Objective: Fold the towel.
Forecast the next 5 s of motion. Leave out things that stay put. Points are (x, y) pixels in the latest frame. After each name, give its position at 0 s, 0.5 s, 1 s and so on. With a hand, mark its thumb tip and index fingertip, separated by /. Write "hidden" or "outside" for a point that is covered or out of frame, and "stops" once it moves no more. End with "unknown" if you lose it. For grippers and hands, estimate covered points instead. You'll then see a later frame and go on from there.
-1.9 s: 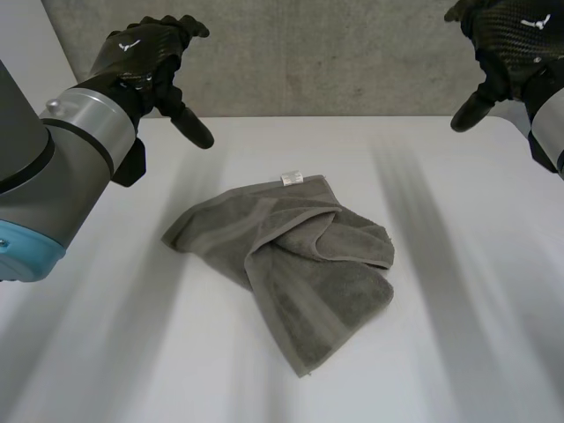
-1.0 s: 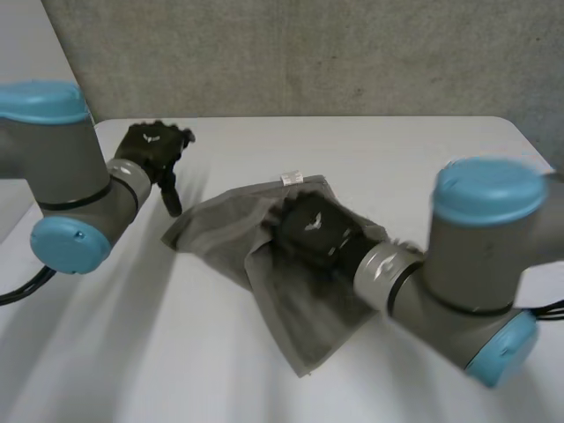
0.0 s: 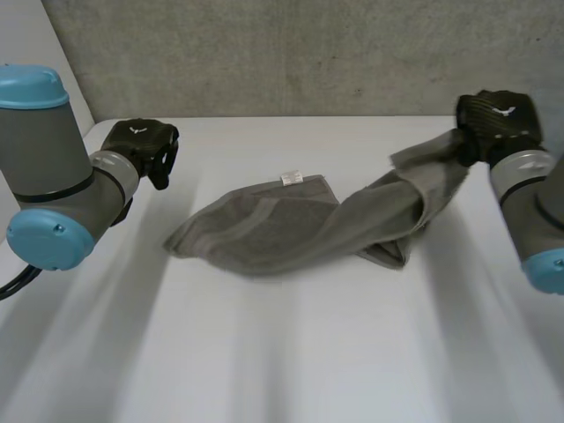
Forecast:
gray towel: (322, 218) (327, 223) (332, 228) (335, 226) (326, 195) (318, 165) (306, 185) (301, 218) (305, 226) (302, 231) (300, 236)
left robot hand: (162, 186)/(172, 159) (179, 209)/(193, 180) (196, 233)/(213, 201) (205, 236)/(225, 203) (184, 157)/(202, 130) (164, 79)/(178, 57) (161, 149)/(175, 125) (159, 249)/(174, 220) (148, 260)/(166, 211) (138, 277)/(161, 203) (131, 329)/(158, 277)
right robot hand: (467, 162)/(459, 137) (462, 189)/(448, 161) (457, 216)/(437, 186) (455, 222)/(431, 191) (466, 142)/(446, 115) (476, 62)/(460, 38) (467, 127)/(444, 95) (468, 219)/(442, 179) (485, 234)/(465, 196) (477, 247)/(458, 210) (475, 250)/(456, 213)

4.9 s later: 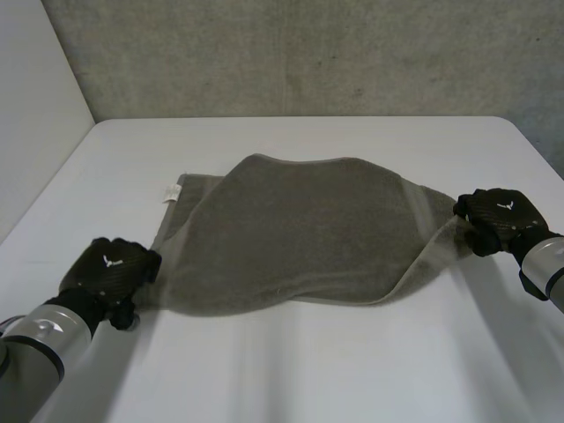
gray towel: (300, 236) (300, 236) (303, 236) (305, 235) (305, 235) (306, 235) (312, 218) (319, 212) (306, 158) (291, 101) (301, 203)
left robot hand: (129, 325)/(155, 273) (138, 343)/(168, 290) (142, 314)/(174, 267) (146, 293)/(179, 251) (150, 296)/(182, 256) (152, 291)/(183, 251) (139, 247)/(165, 211) (116, 185)/(136, 155) (111, 171)/(131, 144) outside (145, 230)/(160, 200)
right robot hand: (476, 249)/(457, 212) (473, 252)/(453, 215) (469, 257)/(448, 220) (465, 262)/(443, 225) (465, 264)/(443, 228) (464, 266)/(441, 229) (491, 219)/(468, 179) (530, 146)/(501, 100) (529, 143)/(492, 99) outside (459, 228)/(431, 188)

